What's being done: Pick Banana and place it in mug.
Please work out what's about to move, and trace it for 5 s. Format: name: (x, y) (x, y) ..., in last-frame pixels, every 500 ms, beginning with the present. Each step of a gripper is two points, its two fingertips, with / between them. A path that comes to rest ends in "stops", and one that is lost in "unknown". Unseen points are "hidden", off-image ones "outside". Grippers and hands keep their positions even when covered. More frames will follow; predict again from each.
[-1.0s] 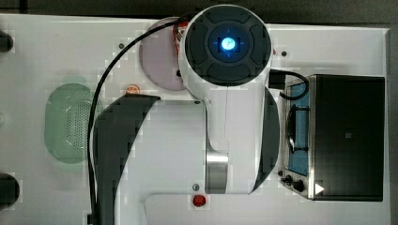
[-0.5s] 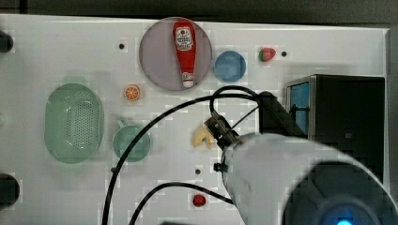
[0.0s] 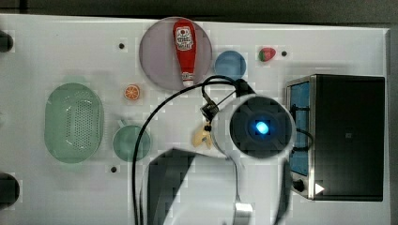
yellow peeled banana: (203, 136) hidden hidden (203, 136) (204, 137) hidden (170, 117) (121, 141) (110, 140) hidden hidden
gripper: (237, 147)/(213, 118) (217, 148)/(197, 130) (216, 142)/(195, 128) (213, 138)/(203, 131) (212, 143)/(203, 136) (219, 141)/(207, 133) (178, 135)/(164, 126) (120, 157)/(110, 149) (115, 153)/(105, 144) (134, 156)/(117, 138) (142, 151)/(123, 128)

